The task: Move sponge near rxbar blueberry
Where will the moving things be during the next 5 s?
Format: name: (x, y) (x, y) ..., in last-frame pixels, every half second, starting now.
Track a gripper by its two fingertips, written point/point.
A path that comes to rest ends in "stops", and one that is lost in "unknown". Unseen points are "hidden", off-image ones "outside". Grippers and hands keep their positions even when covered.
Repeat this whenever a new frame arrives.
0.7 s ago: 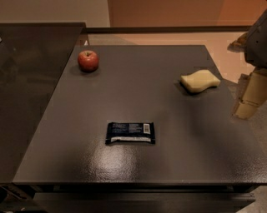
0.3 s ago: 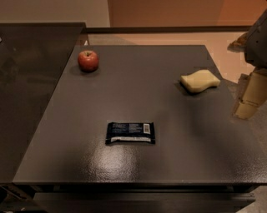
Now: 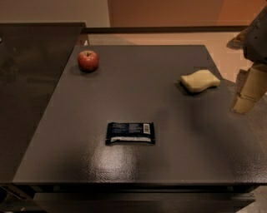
yellow sponge: (200, 82) (200, 82) (200, 82) (200, 82) (200, 82) (200, 82) (198, 83) (197, 83) (195, 82) (191, 82) (178, 89)
robot gripper: (235, 115)/(227, 45) (222, 111)/(221, 50) (214, 106)/(221, 54) (208, 101)/(223, 57) (205, 98)/(222, 60) (204, 97)/(220, 63) (201, 95)/(212, 69) (199, 93)/(206, 73) (199, 91)/(204, 72) (195, 91)/(198, 72) (184, 98)/(185, 77)

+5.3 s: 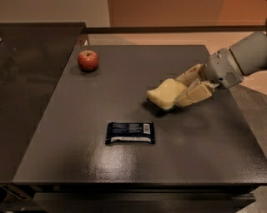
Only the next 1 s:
yellow sponge: (169, 94) (157, 100) (146, 105)
robot gripper: (176, 103)/(175, 81) (166, 108)/(163, 85) (155, 113)/(151, 90)

